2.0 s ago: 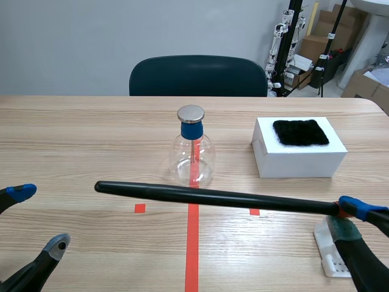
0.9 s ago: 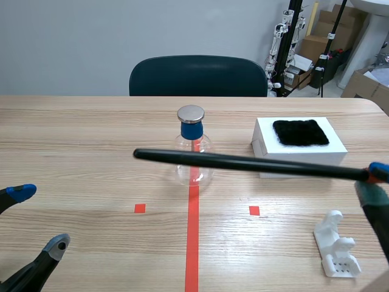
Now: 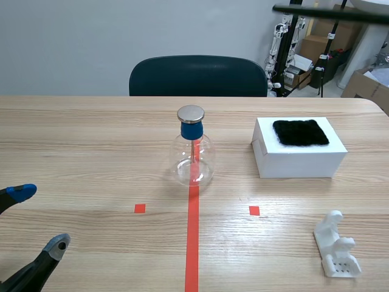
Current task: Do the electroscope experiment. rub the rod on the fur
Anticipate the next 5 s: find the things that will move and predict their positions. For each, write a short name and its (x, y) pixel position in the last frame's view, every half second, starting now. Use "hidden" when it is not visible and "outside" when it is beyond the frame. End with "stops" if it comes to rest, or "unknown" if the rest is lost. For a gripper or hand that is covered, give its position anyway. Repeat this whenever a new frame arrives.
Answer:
black rod: (336, 15) (322, 16) (336, 53) (345, 84) (350, 95) (348, 101) (346, 108) (343, 107) stops

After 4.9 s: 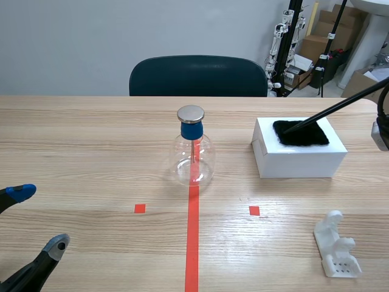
black rod: (339, 106) (348, 111) (345, 110) (342, 109) (342, 109) (348, 112) (338, 84) (315, 92) (289, 111) (275, 175) (280, 150)

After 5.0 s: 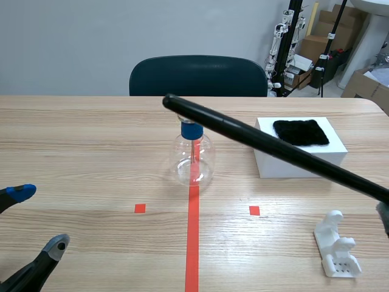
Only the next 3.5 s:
black rod: (280, 150) (283, 143) (286, 135) (287, 133) (291, 133) (288, 138) stops

